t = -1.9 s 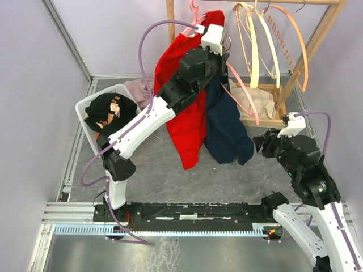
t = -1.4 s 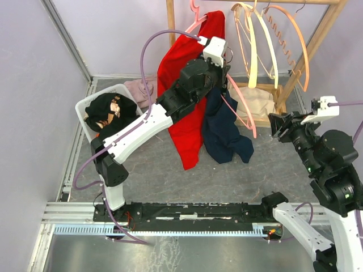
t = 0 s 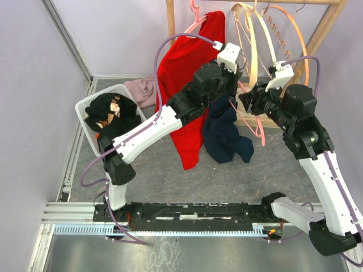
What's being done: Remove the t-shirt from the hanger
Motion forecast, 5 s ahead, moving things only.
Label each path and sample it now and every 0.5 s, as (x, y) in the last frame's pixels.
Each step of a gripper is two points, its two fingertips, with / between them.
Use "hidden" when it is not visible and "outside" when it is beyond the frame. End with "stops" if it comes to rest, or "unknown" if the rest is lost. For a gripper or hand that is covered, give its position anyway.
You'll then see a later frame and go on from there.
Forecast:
navy t-shirt: (225, 130) (225, 127) (226, 125) (226, 122) (226, 122) (226, 123) (226, 120) (225, 119) (224, 120) (224, 124) (224, 126)
pink hanger with metal hook: (246, 108) (247, 107) (247, 106) (247, 105) (249, 105) (252, 107) (254, 105) (256, 104) (255, 94) (248, 71) (245, 52)
robot's left gripper: (241, 72)/(241, 72) (241, 72)/(241, 72) (237, 71)/(244, 74) (219, 79)/(233, 86) (218, 83)/(232, 89) (229, 82)/(230, 83) (224, 74)/(224, 74) (218, 64)/(218, 64) (213, 88)/(213, 88) (211, 107)/(211, 107) (206, 120)/(206, 120)
robot's right gripper: (240, 95)/(247, 94) (243, 95)/(247, 94) (244, 96)/(245, 95) (244, 94)/(245, 94) (246, 95)/(247, 94) (248, 95)/(249, 95) (253, 97)/(254, 97) (259, 102)/(260, 101) (264, 95)/(265, 95) (250, 65)/(252, 65) (251, 46)/(252, 46)

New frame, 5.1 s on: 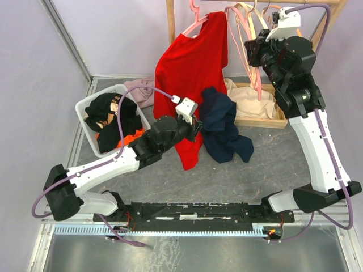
navy t-shirt: (223, 127) (222, 128) (220, 130) (217, 132) (217, 135) (217, 141) (216, 142) (216, 142) (216, 142) (215, 143) (216, 138)
pink hanger with metal hook: (245, 47) (243, 42) (240, 41) (238, 42) (237, 42) stops
robot's left gripper: (203, 122)/(203, 122) (198, 123)/(198, 123) (192, 122)/(192, 122) (197, 104)/(197, 104) (212, 108)/(212, 108) (214, 134)/(220, 138) (208, 135)/(223, 145) (206, 140)/(222, 149) (209, 141)/(221, 148) (215, 146)/(216, 146) (222, 141)/(223, 141)
robot's right gripper: (250, 42)/(251, 42) (245, 32)/(247, 32) (241, 34)/(242, 34) (244, 53)/(262, 52) (266, 71)/(285, 71) (264, 83)/(282, 82) (261, 86)/(279, 85) (261, 86)/(279, 86) (261, 87)/(279, 86) (262, 87)/(279, 87) (264, 92)/(281, 92)

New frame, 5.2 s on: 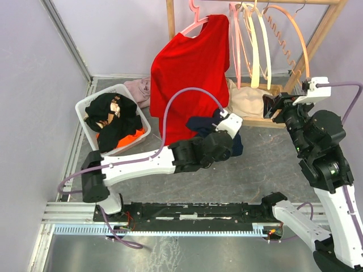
navy t-shirt: (217, 135) (204, 131) (172, 117) (124, 105) (101, 99) (101, 104) (110, 120) (114, 125) (116, 127) stops
robot's left gripper: (223, 137)/(224, 137) (202, 117)/(203, 117) (165, 95)/(167, 95) (114, 81)/(115, 81) (86, 55)/(88, 54) (90, 74)/(92, 74) (102, 101)/(103, 101) (111, 113)/(112, 113) (108, 114)/(122, 108) (113, 96)/(129, 89) (123, 77)/(141, 73)
robot's right gripper: (266, 94)/(283, 94) (270, 98)/(288, 97) (268, 98)/(286, 98) (261, 96)/(278, 95) (257, 94)/(274, 93) (256, 95)/(273, 94) (252, 96)/(269, 94) (250, 96)/(266, 95) (248, 97)/(264, 95) (246, 95)/(261, 93) (245, 95)/(261, 93)

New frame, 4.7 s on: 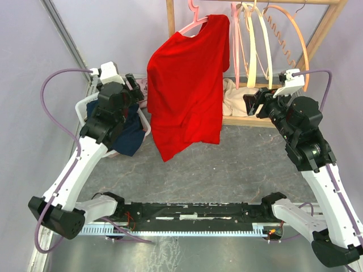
pink hanger with metal hook: (235, 41) (235, 41) (235, 41) (235, 41) (235, 41) (233, 41) (230, 40) (228, 39) stops
wide cream hanger: (251, 43) (251, 43) (251, 43) (251, 43) (250, 43) (245, 43) (241, 42) (238, 42) stops
thin cream hanger: (264, 44) (264, 44) (263, 44) (264, 44) (262, 44) (258, 44) (255, 43) (253, 43) stops
robot's left gripper: (119, 91)/(137, 85) (132, 68)/(150, 67) (150, 53)/(167, 56) (163, 46)/(176, 49) (169, 45)/(177, 47) (171, 44)/(180, 46) (166, 45)/(181, 49) (169, 48)/(176, 50) (175, 52)/(176, 52) (173, 46)/(174, 47) (166, 39)/(167, 40)

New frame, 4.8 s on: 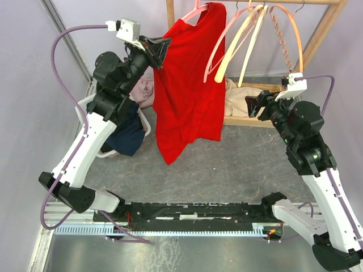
pink hanger with metal hook: (227, 38) (227, 38) (227, 38) (228, 39) (230, 39) (231, 40) (233, 41) (235, 41) (236, 41) (239, 41) (242, 40)
red t-shirt: (189, 82) (181, 99) (178, 108) (181, 111) (179, 111) (180, 112) (182, 113) (184, 115) stops
pink plastic hanger with large hook: (194, 16) (183, 41) (179, 56) (186, 63) (184, 61) (186, 64) (188, 64) (192, 66) (195, 67) (196, 68) (199, 71)
wide cream hanger: (237, 41) (237, 41) (237, 41) (238, 41) (239, 42) (241, 42) (243, 42) (245, 43) (248, 43) (250, 43) (254, 42)
thin cream hanger: (251, 43) (251, 43) (252, 43) (252, 43) (252, 43) (252, 43) (252, 43) (253, 43) (255, 43) (258, 44) (261, 44)
robot's left gripper: (168, 38)/(169, 38) (157, 64)/(159, 65) (148, 87)/(150, 87) (153, 92)/(154, 93) (149, 93)/(151, 94) (151, 96)/(152, 97) (154, 94)/(155, 95) (161, 91)/(162, 91) (162, 92)/(163, 93) (161, 94)/(162, 95) (162, 96)/(163, 97)
robot's right gripper: (248, 97)/(264, 95) (248, 94)/(264, 92) (228, 69)/(241, 66) (198, 65)/(210, 61) (196, 63)/(205, 62) (198, 61)/(205, 60) (198, 62)/(198, 62) (187, 74)/(188, 73) (197, 65)/(206, 61) (192, 63)/(201, 59) (197, 58)/(200, 56)

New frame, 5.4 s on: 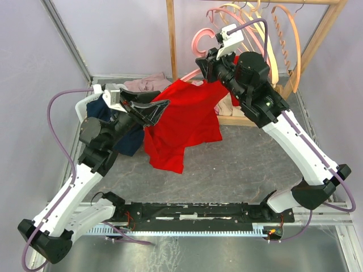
red t-shirt: (185, 115) (188, 118) (192, 118) (193, 117) (194, 115) (194, 114) (192, 114) (189, 113) (186, 113) (186, 111) (192, 110)
pink plastic hanger with large hook: (200, 71) (200, 77) (203, 81) (205, 79) (207, 76) (207, 74) (207, 73) (207, 71) (207, 69) stops
robot's left gripper: (160, 91)/(169, 99) (161, 83)/(169, 89) (172, 89)/(179, 94) (164, 96)/(171, 101) (157, 113)/(166, 119) (155, 117)/(164, 121) (150, 114)/(159, 117) (154, 115)/(154, 115) (135, 122)/(135, 122) (125, 126)/(125, 126) (133, 126)/(142, 126)
robot's right gripper: (200, 58)/(202, 57) (198, 64)/(201, 62) (199, 69)/(201, 68) (202, 68)/(205, 66) (209, 61)/(211, 60) (209, 59)/(211, 58) (208, 59)/(210, 59) (209, 57)/(211, 57) (212, 53)/(215, 52) (213, 52)/(215, 52) (215, 51)/(217, 51)

